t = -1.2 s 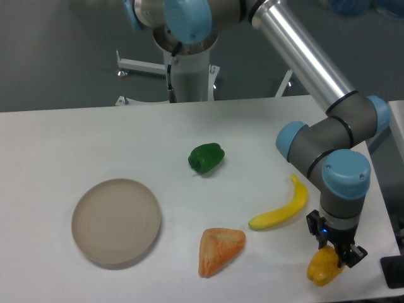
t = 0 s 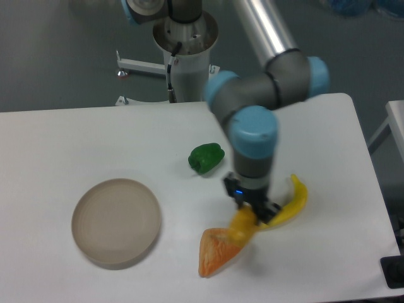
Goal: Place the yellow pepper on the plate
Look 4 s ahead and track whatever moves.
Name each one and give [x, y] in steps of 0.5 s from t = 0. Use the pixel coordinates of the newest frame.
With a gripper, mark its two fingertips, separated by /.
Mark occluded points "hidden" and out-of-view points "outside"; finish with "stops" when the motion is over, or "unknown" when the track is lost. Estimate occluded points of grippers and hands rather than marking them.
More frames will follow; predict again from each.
yellow pepper: [243, 226] [173, 205] [126, 201] [113, 203] [112, 208] stops
gripper: [261, 221]/[247, 210] [183, 194]/[168, 185] [134, 192]/[120, 184] [123, 195]/[110, 187] [123, 200]/[109, 191] [128, 203]/[101, 186] [194, 201]/[164, 184] [254, 202]/[225, 181] [268, 213]/[239, 192]

